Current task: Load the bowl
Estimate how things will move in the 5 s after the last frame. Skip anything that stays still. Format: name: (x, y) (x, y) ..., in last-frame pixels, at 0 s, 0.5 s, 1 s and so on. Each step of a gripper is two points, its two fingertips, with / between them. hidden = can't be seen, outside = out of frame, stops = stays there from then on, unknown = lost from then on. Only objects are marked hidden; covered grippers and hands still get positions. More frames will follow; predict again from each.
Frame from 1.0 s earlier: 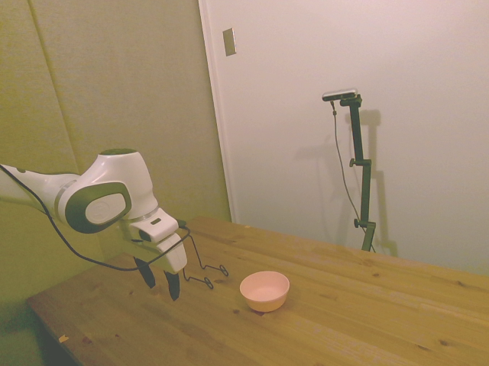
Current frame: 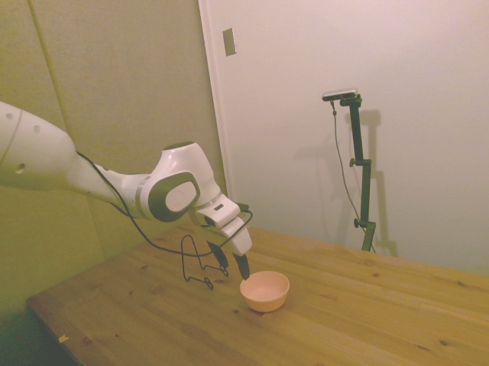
pink bowl: (264, 291) (264, 291) (264, 291) (263, 291) (261, 288) (245, 273) (214, 246) (201, 242) (199, 249) (199, 256) (201, 259)
gripper: (245, 274)/(227, 264) (259, 281)/(241, 271) (260, 287)/(242, 277) (256, 287)/(245, 281) (249, 284)/(245, 281) (234, 258)/(234, 258) (200, 229)/(200, 229) (189, 225)/(189, 225) (188, 233)/(188, 233) (188, 238)/(188, 238) (192, 241)/(192, 241)

